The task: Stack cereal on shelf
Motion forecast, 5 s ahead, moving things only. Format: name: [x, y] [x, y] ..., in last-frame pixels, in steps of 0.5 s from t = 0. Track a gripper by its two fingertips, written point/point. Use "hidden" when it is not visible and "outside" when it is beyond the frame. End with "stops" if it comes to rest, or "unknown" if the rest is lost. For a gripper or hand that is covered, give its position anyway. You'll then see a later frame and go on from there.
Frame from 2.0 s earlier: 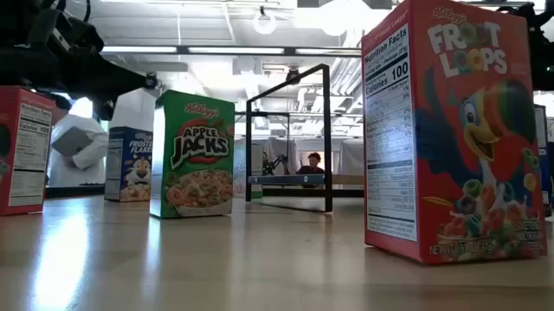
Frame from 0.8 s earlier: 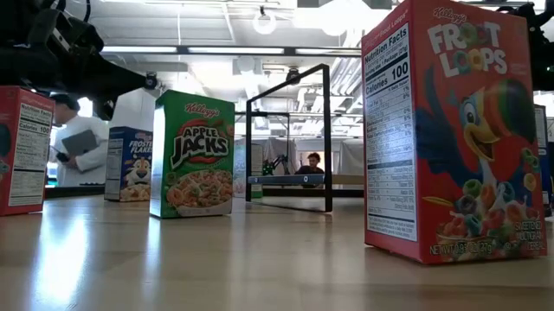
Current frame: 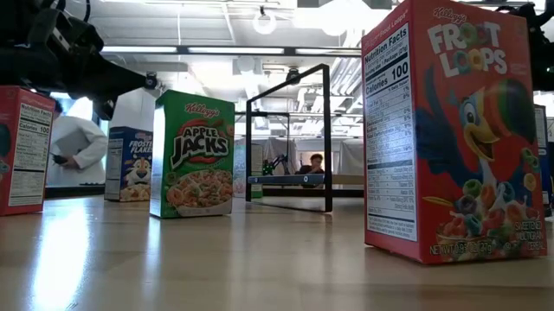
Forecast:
robot's left gripper: [146, 81]/[146, 81] [150, 68]/[150, 68] [152, 60]/[152, 60] [152, 66]/[152, 66] [152, 80]/[152, 80] [153, 74]/[153, 74] [153, 73]/[153, 73] [153, 82]/[153, 82] stops
robot's right gripper: [427, 81]/[427, 81] [428, 76]/[428, 76] [434, 39]/[434, 39] [444, 10]/[444, 10] [434, 33]/[434, 34] [412, 60]/[412, 60] [412, 52]/[412, 52] outside outside outside outside

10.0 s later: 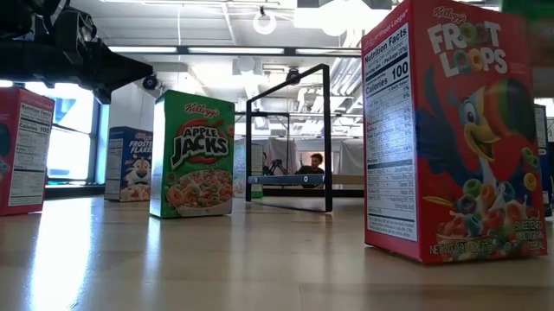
green Apple Jacks box: [537, 30] [376, 62] [363, 109] [361, 131] [360, 142] [359, 144] [359, 147] [358, 148] stops
robot's left gripper: [154, 70]/[153, 70] [154, 78]/[154, 78] [154, 82]/[154, 82] [153, 88]/[153, 88] stops
robot's right gripper: outside [365, 51]/[364, 60] [360, 111]/[354, 113] [360, 123]/[352, 124] [361, 136]/[352, 137] [362, 135]/[349, 136] [364, 135]/[351, 135] [348, 110]/[341, 109] [323, 119]/[324, 119] [329, 143]/[329, 143] [332, 142]/[332, 142]

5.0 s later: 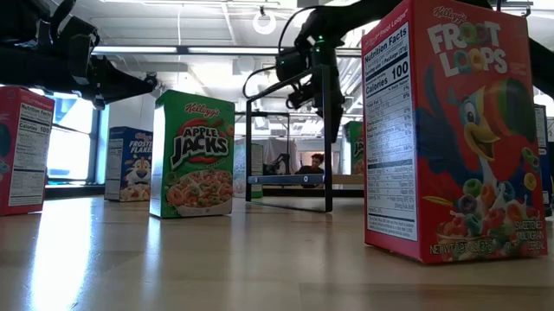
blue Frosted Flakes box: [522, 161] [522, 161] [522, 161] [522, 161] [522, 161] [523, 161] [526, 162] hidden hidden hidden [352, 108]
robot's left gripper: [153, 88]/[153, 88] [153, 87]/[153, 87] [154, 94]/[154, 94] [163, 85]/[163, 85] [168, 80]/[168, 78] [183, 78]/[183, 78] [182, 85]/[182, 85] stops
robot's right gripper: [332, 142]/[332, 142] [343, 120]/[343, 120] [376, 142]/[376, 142] [375, 148]/[375, 148] [382, 134]/[382, 134] [449, 70]/[457, 80] [496, 109]/[532, 112] [473, 116]/[509, 119] [474, 129]/[505, 133] [466, 119]/[479, 124] [369, 76]/[369, 80]

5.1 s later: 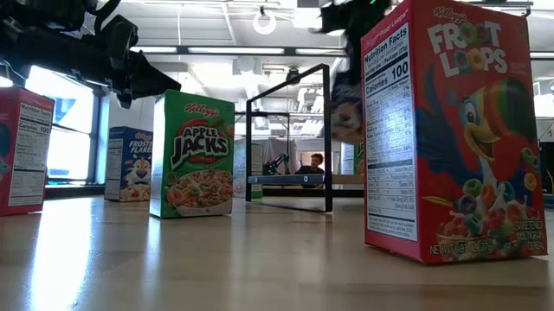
blue Frosted Flakes box: [352, 108] [325, 138] [325, 146] [327, 147] stops
robot's left gripper: [182, 87]/[182, 87] [182, 87]/[182, 87] [182, 87]/[182, 87] [182, 87]/[182, 87] [182, 87]/[182, 87] [182, 87]/[182, 87] [182, 87]/[182, 87] [182, 88]/[182, 88] [183, 90]/[183, 90] [184, 96]/[184, 96] [185, 106]/[185, 106]
robot's right gripper: [350, 86]/[348, 89] [329, 124]/[321, 123] [332, 126]/[323, 125] [335, 125]/[325, 122] [339, 124]/[328, 121] [339, 124]/[327, 120] [331, 112]/[321, 107] [325, 84]/[323, 85] [319, 29]/[319, 29] outside/[388, 3] outside/[409, 51]

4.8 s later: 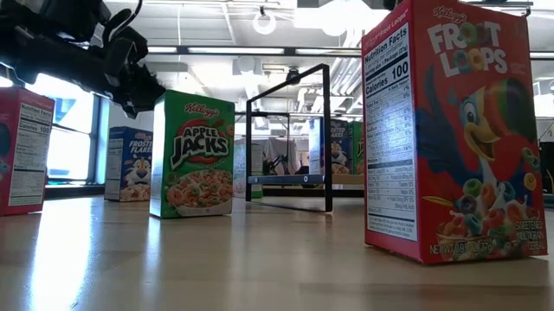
red Froot Loops box: [451, 134] [451, 134] [383, 50] [349, 71] [315, 92] [288, 114] [287, 136] [288, 136] [288, 136] [292, 140] [294, 143]
robot's right gripper: outside/[405, 37] [473, 44]/[416, 87] outside/[366, 7] [295, 11]/[290, 14] [297, 63]/[291, 64] [290, 100]/[284, 101] [287, 116]/[282, 117] [289, 116]/[282, 118] [290, 117]/[282, 118] [297, 128]/[289, 129] [295, 128]/[289, 129]

